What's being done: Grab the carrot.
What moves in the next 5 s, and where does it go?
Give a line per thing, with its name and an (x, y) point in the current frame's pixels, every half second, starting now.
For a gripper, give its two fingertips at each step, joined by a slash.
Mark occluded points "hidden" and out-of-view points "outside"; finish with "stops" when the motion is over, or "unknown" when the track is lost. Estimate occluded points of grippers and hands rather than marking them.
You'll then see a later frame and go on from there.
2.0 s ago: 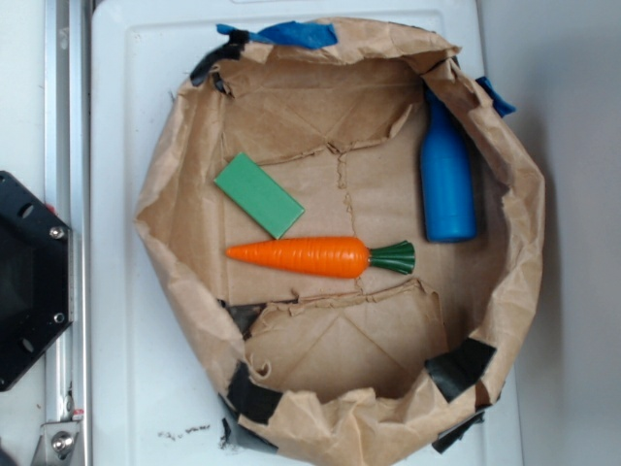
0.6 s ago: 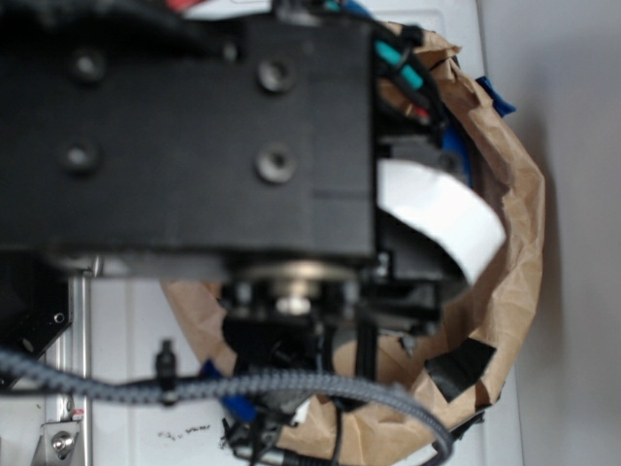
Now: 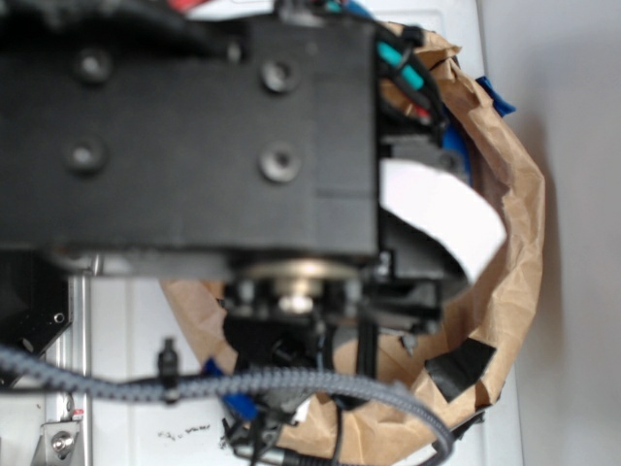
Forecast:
orange toy carrot: hidden hidden (323, 257) (323, 257) hidden hidden hidden (297, 201) (305, 199) (312, 197) (315, 200)
robot's right gripper: (325, 226)/(297, 352) (328, 214)/(306, 313) (346, 205)/(326, 291) (361, 234)/(345, 315) (363, 249)/(352, 309) (358, 240)/(348, 299) (358, 191)/(362, 265) (334, 161)/(341, 244) (352, 151)/(360, 233) (354, 153)/(362, 234) (354, 159)/(362, 240)

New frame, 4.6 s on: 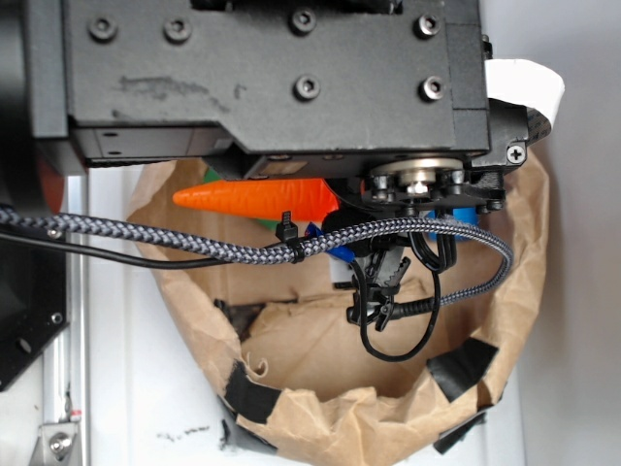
robot's right gripper: (354, 153)/(363, 234) (354, 160)/(362, 241) (355, 161)/(363, 242) (355, 170)/(360, 251) (357, 169)/(362, 250) (358, 166)/(363, 247) (354, 161)/(362, 242) stops

